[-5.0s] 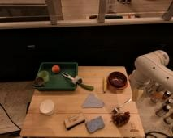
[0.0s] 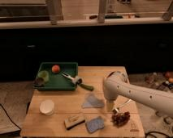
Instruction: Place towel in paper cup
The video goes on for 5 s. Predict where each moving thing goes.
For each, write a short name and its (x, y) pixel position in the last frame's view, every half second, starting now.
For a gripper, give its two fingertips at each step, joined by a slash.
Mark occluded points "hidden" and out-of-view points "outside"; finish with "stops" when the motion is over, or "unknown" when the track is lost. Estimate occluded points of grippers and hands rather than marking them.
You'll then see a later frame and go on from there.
robot gripper: (109, 112)/(109, 106) (109, 110)/(108, 105) (108, 109)/(107, 104) (107, 108)/(106, 103) (106, 106)/(105, 102) (105, 105)/(104, 101) (104, 103)/(104, 100) (104, 102)/(103, 99) (103, 100)/(102, 97) (102, 99)/(101, 96) (101, 97)/(100, 95)

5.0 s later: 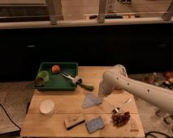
robot gripper: (101, 97)/(100, 95) (101, 98)/(100, 96) (100, 99)/(99, 97) (100, 100)/(99, 98) (100, 101)/(99, 99) (99, 102)/(98, 100) (99, 102)/(98, 100) (98, 103)/(97, 101) (98, 104)/(97, 102) (97, 99)/(96, 97) (98, 99)/(96, 95)

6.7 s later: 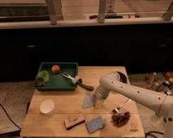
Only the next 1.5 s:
gray triangular towel: (91, 101) (91, 101) (90, 100) (88, 97)
robot gripper: (97, 108)/(95, 98) (97, 105)/(95, 100) (96, 101)/(95, 99) (95, 96)/(94, 94)

